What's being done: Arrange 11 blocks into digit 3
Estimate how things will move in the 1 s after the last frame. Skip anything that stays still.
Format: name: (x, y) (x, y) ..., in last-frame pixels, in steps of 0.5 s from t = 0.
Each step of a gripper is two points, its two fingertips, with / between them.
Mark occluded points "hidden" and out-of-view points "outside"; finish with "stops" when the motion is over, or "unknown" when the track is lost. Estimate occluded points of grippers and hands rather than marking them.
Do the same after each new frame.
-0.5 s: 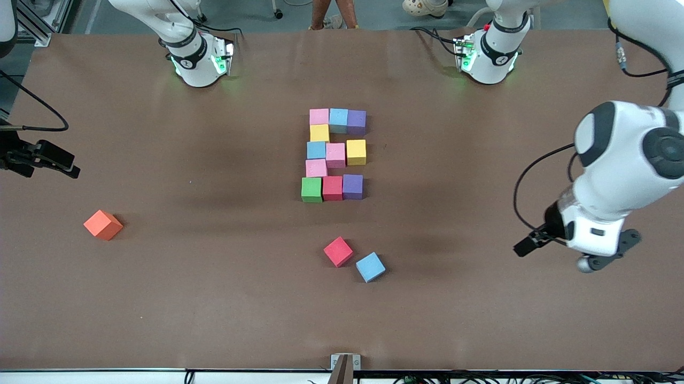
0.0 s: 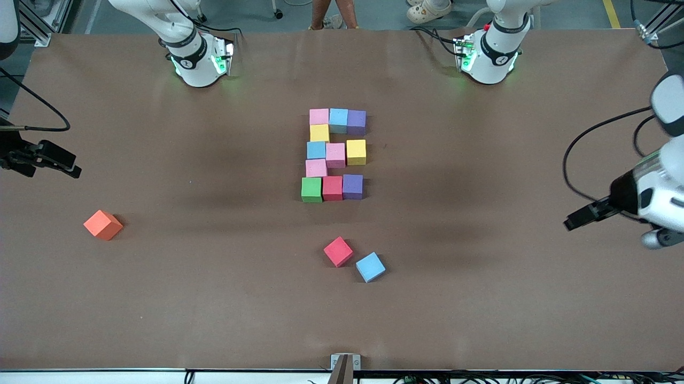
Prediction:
robot's left gripper: (569, 226)/(602, 213) (601, 173)/(641, 167) (607, 162)/(651, 157)

